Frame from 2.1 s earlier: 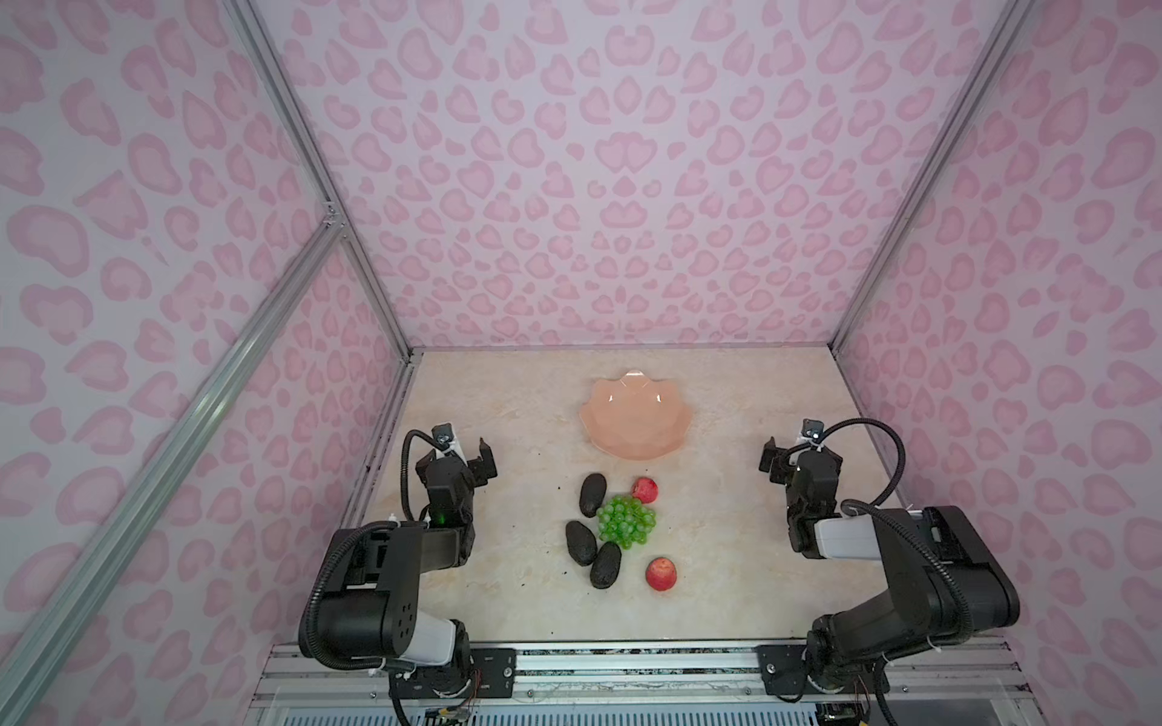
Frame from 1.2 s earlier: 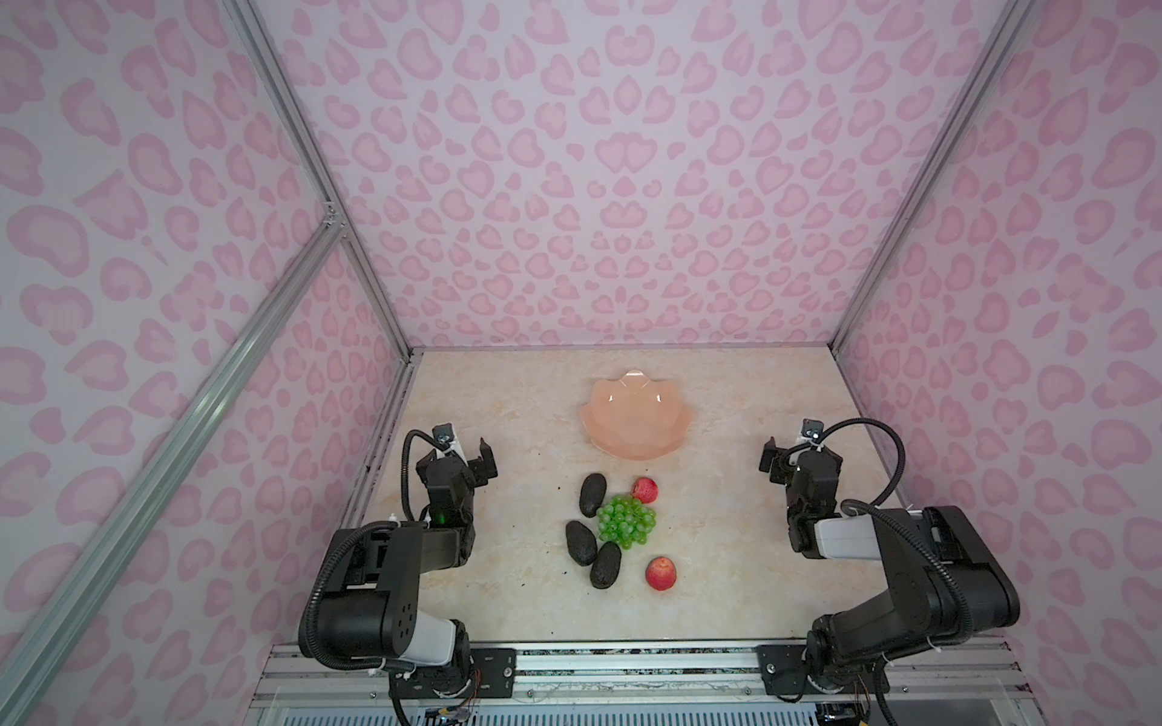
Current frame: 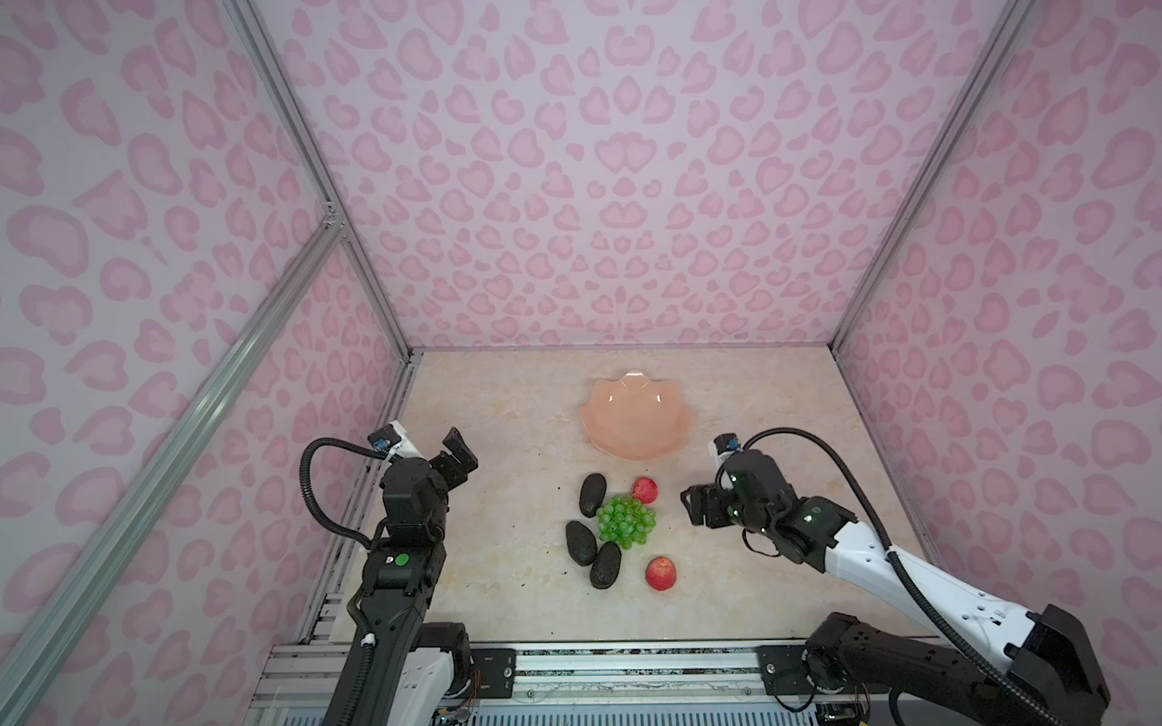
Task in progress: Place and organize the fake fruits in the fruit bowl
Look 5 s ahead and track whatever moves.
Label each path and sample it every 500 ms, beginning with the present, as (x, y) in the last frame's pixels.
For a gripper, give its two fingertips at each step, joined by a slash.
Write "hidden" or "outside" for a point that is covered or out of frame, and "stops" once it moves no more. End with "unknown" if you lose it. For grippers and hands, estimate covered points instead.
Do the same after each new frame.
red-yellow apple: (661, 574) hidden hidden hidden hidden hidden (630, 414) stops
robot's left gripper: (411, 456)/(455, 430) (413, 464)/(458, 439) (410, 464)/(455, 438) (413, 473)/(457, 447) (410, 492)/(454, 465) (409, 505)/(452, 474) (438, 511)/(475, 483) (490, 523)/(524, 503) (535, 529)/(572, 517) (561, 539)/(595, 531) (563, 538)/(586, 534)
robot's right gripper: (683, 495)/(721, 490) (643, 574)/(679, 561) (653, 571)/(674, 564) (660, 457)/(683, 454) (627, 410)/(646, 406) (621, 415)/(639, 410) (615, 404)/(648, 396) (645, 400)/(688, 393) (695, 446)/(740, 445) (713, 442)/(759, 444) (720, 446)/(766, 449)

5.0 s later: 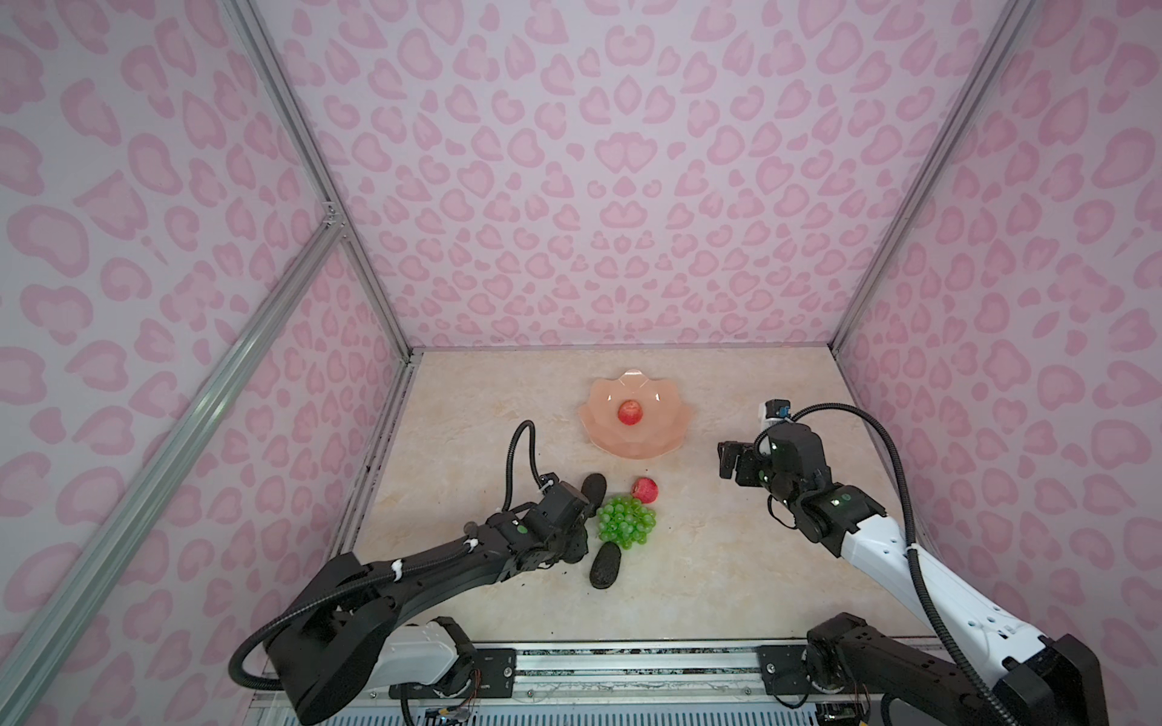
dark avocado: (576, 541) (588, 439) (614, 423) (623, 425) stops
red apple: (645, 490) (645, 490) (645, 490) (645, 490) (645, 490) (645, 490) hidden (664, 463) (646, 436) (648, 434) (650, 427)
robot's left gripper: (563, 538)/(586, 534) (577, 437)/(600, 437) (606, 421)/(626, 422) (606, 422)/(633, 421) (582, 425)/(611, 423) (503, 431)/(542, 423) (471, 461)/(514, 448) (473, 465)/(515, 452) (478, 476)/(520, 464) (485, 483)/(527, 471) (510, 487)/(550, 479)
robot's right gripper: (720, 446)/(766, 449) (722, 449)/(768, 453) (727, 461)/(773, 465) (724, 463)/(770, 467) (686, 477)/(726, 475) (640, 482)/(672, 479) (641, 487)/(661, 487) (663, 453)/(679, 454) (640, 431)/(654, 432) (637, 427)/(658, 429) (650, 401)/(678, 404)

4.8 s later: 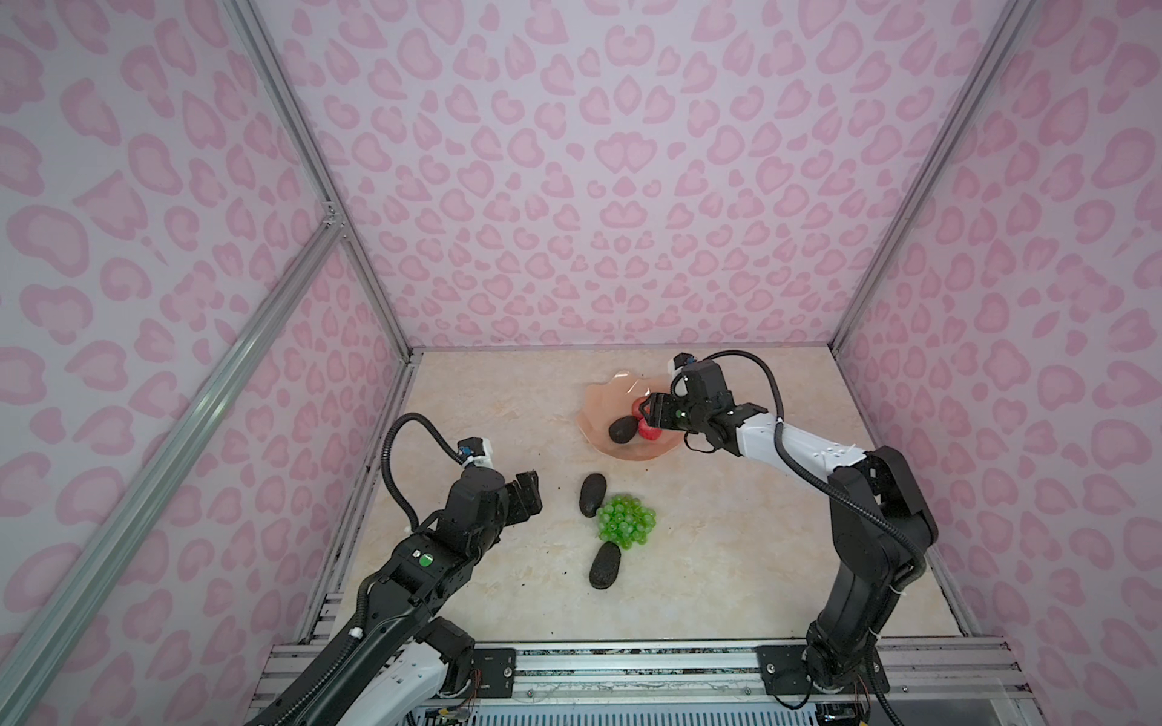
dark avocado: (592, 494) (592, 494) (592, 494) hidden hidden (610, 407) (621, 411) stops
robot's left gripper: (495, 486)/(536, 475) (540, 495)/(575, 490) (572, 491)/(603, 490) (575, 493)/(595, 492) (581, 433)/(603, 435) (598, 407)/(618, 409) (594, 408)/(622, 411) (581, 407)/(610, 409) (494, 428)/(537, 419) (451, 470)/(495, 451) (448, 478)/(493, 459)
robot's right gripper: (639, 408)/(664, 410) (671, 422)/(706, 423) (700, 439)/(737, 443) (711, 442)/(749, 448) (710, 445)/(748, 450) (724, 449)/(762, 455) (729, 451)/(768, 458) (706, 469)/(742, 471) (613, 549)/(646, 537) (592, 575)/(620, 563) (593, 569)/(607, 562)

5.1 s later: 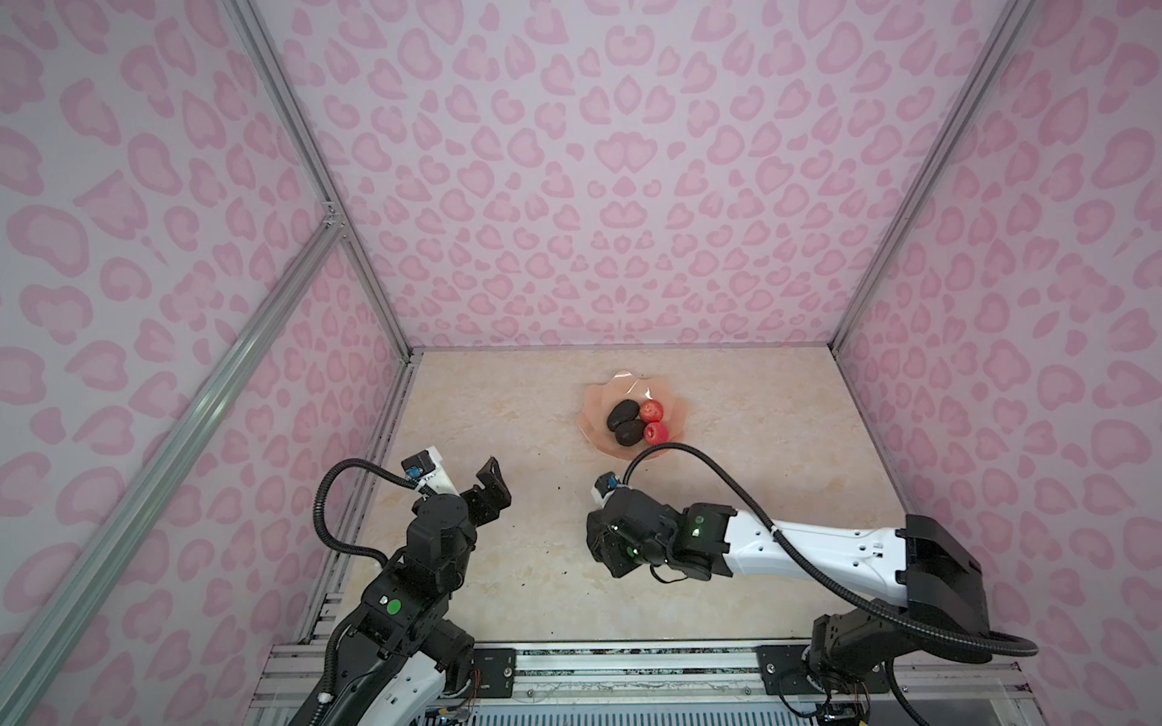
dark avocado: (601, 539) (619, 434) stops
green grape bunch: hidden (626, 521) (626, 521) (626, 521) (626, 521) (625, 521) (614, 518) (609, 495) (622, 421) (632, 411) (632, 417)
robot's left gripper: (450, 479)/(495, 460) (472, 486)/(514, 474) (473, 488)/(515, 478) (477, 484)/(521, 477) (483, 482)/(527, 478) (482, 480)/(526, 477) (480, 481)/(523, 478) (478, 484)/(522, 480) (480, 484)/(523, 481) (486, 479)/(529, 479) (487, 473)/(532, 473)
robot's right gripper: (596, 547)/(611, 540) (614, 436)/(630, 430) (602, 435)/(615, 428) (604, 423)/(629, 411) (632, 499)/(664, 477) (616, 524)/(641, 493) (613, 522)/(625, 508) (609, 498)/(616, 491) (625, 419)/(633, 413) (629, 408)/(645, 401) (633, 394)/(670, 380)

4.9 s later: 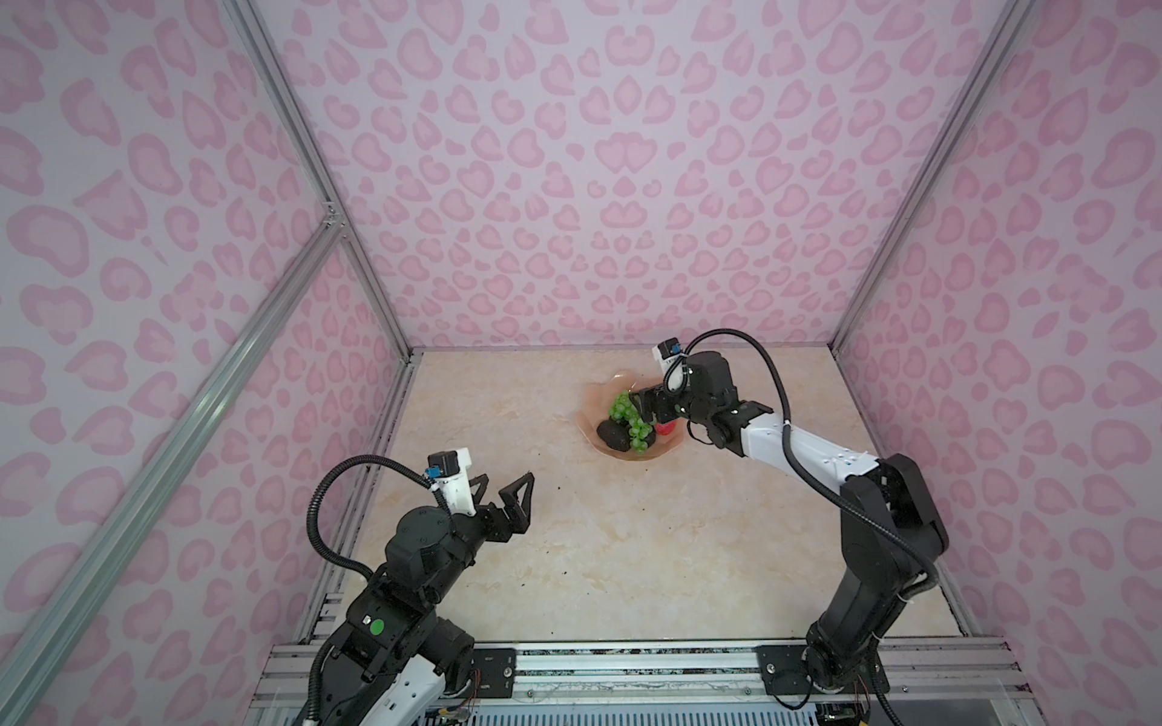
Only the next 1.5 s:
robot's left gripper: (488, 476)/(532, 476) (455, 471)/(506, 461) (416, 486)/(462, 466) (431, 454)/(477, 442)
robot's right gripper: (630, 396)/(663, 383) (720, 432)/(769, 428) (778, 450)/(829, 459) (771, 440)/(819, 447)

